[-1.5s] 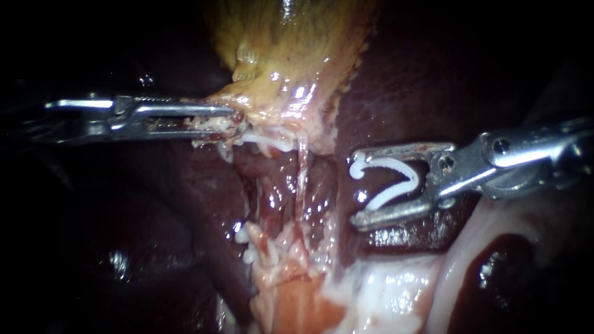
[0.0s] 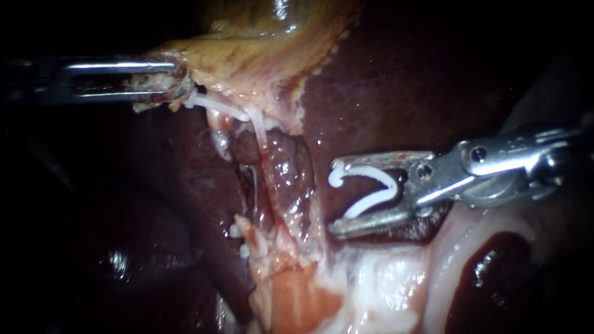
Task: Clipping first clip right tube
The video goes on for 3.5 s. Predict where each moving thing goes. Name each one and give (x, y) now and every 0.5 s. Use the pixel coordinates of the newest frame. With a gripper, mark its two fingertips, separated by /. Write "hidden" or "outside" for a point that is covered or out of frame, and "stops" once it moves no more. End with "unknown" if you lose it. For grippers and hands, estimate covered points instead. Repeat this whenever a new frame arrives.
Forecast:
white surgical clip: (365, 187) (321, 210) (282, 233) (264, 259) (262, 272) (261, 270) stops
thin pink tube: (268, 174) (268, 174) (265, 175) (260, 181) (256, 190) stops
right gripper: (332, 163)/(329, 229) (292, 189)/(285, 249) (253, 213)/(249, 270) (234, 240)/(232, 297) (228, 255)/(231, 313) (227, 256)/(225, 306) (222, 263)/(221, 294) (219, 268)/(218, 284)

